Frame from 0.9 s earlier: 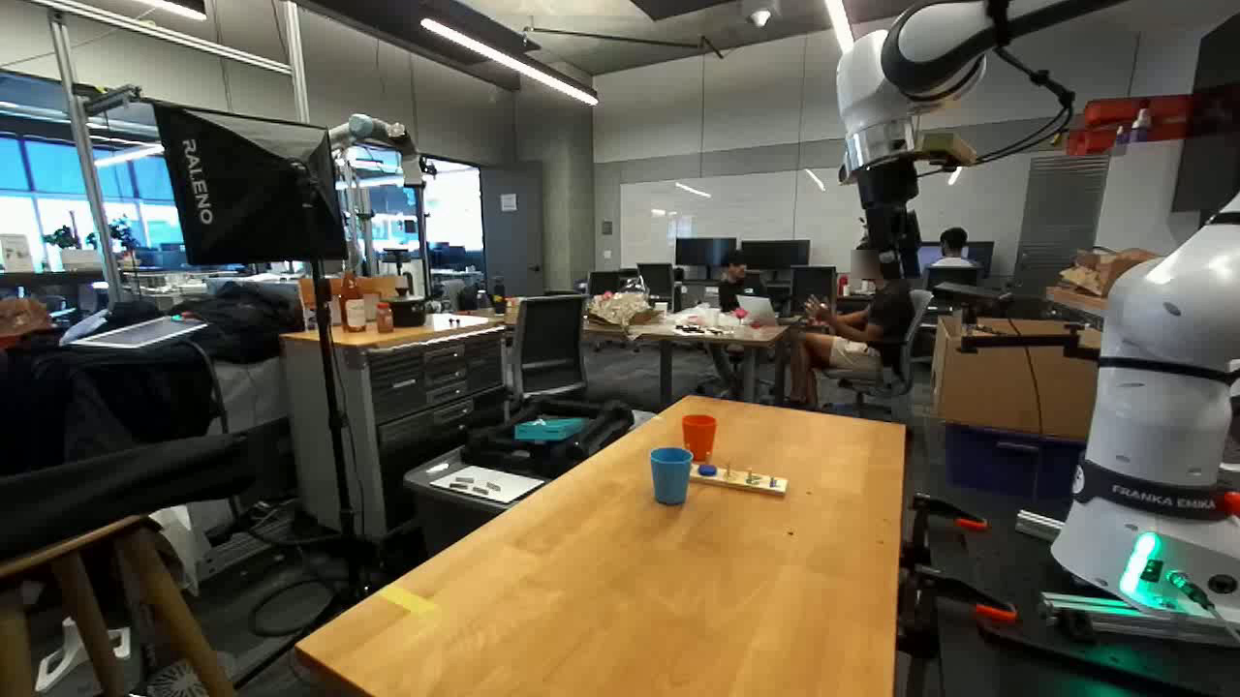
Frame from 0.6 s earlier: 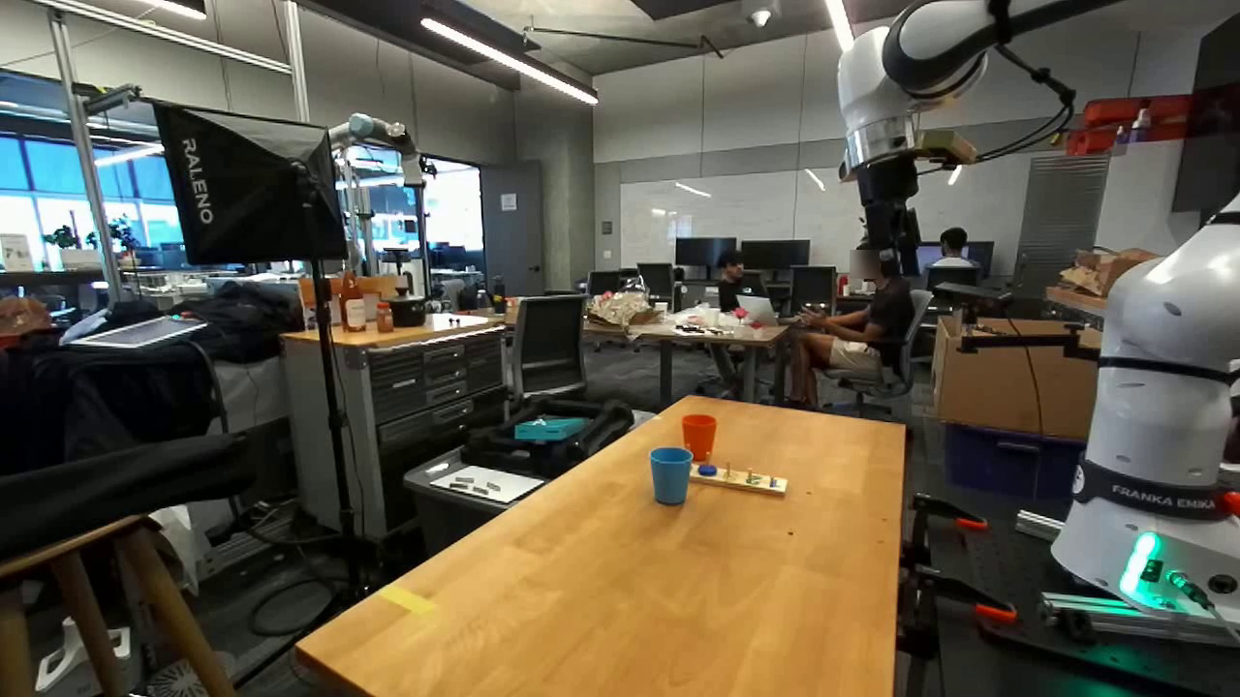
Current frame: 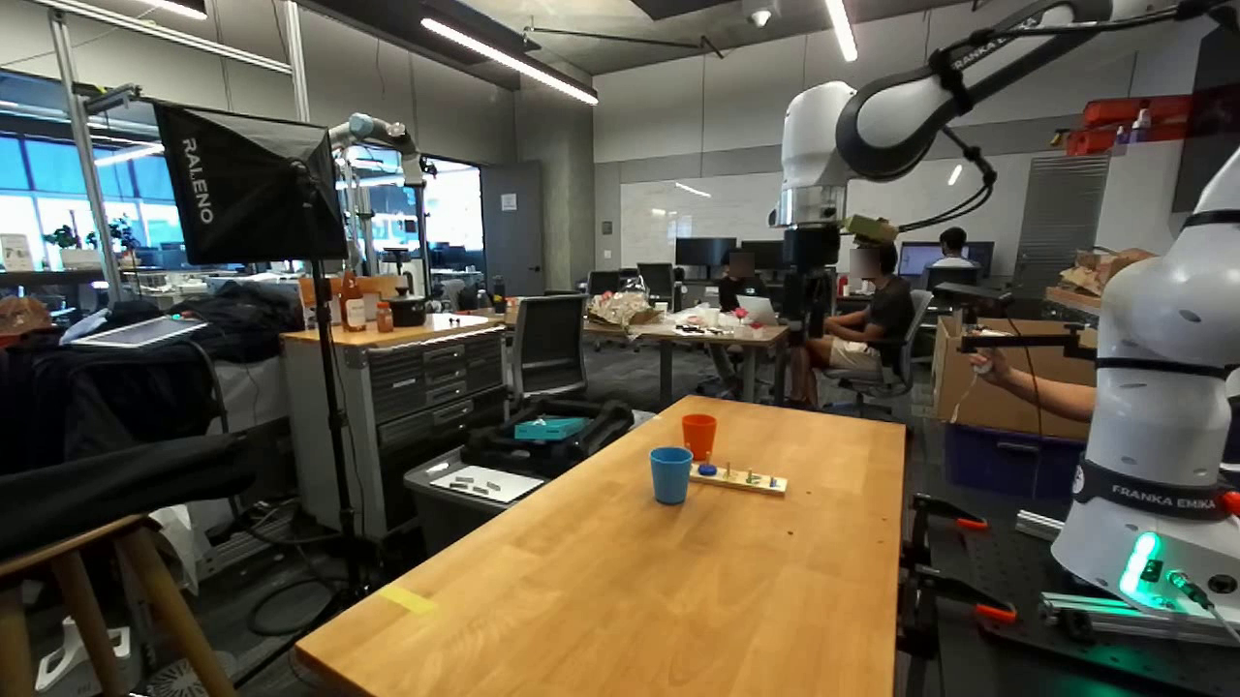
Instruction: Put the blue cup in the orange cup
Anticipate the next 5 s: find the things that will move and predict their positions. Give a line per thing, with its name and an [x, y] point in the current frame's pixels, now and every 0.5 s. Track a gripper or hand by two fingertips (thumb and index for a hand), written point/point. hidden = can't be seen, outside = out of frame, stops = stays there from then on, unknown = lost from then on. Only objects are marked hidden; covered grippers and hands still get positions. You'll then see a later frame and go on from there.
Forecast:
blue cup: [670, 474] [670, 474] [670, 474] [676, 474] [681, 474] [685, 465] [668, 418] [673, 392] [703, 391] [704, 401] [696, 406]
human hand: [980, 350]/[969, 360] [951, 362]/[939, 373] [940, 391]/[926, 399] [939, 392]/[925, 400] [940, 393]/[927, 401] [960, 392]/[947, 398] [978, 381]/[964, 387] stops
gripper: [817, 336]/[799, 345] [725, 385]/[700, 398] [686, 428]/[657, 445] [684, 466]/[654, 487] [676, 475]/[659, 488] [674, 466]/[672, 467] [650, 419]/[648, 419] [661, 382]/[659, 383] [692, 388]/[690, 389] [692, 402]/[690, 403] [683, 401]/[677, 403]

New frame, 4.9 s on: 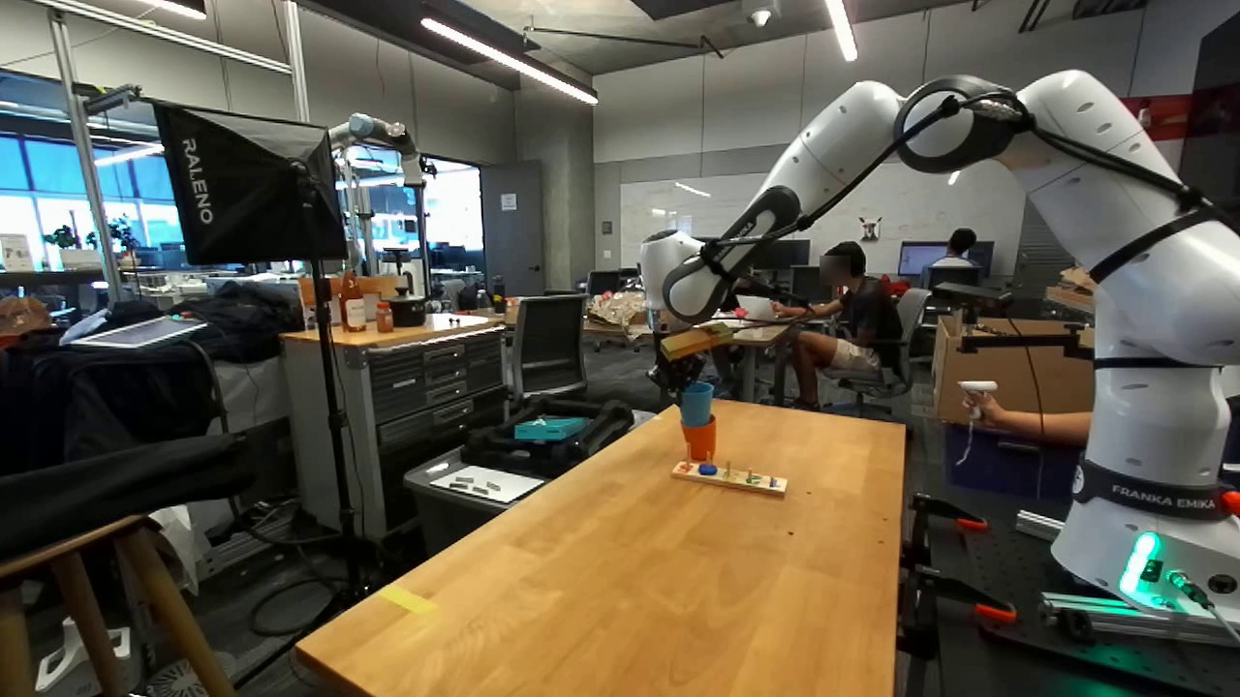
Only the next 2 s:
blue cup: [696, 403] [703, 426] stops
human hand: [978, 395]/[963, 401] [1006, 359]/[990, 368] [1021, 348]/[1006, 359] [1036, 340]/[1020, 351] [1048, 333]/[1033, 345]
gripper: [683, 402]/[679, 404] [688, 387]/[663, 395] [692, 347]/[655, 355] [705, 297]/[677, 303] [706, 286]/[681, 290]

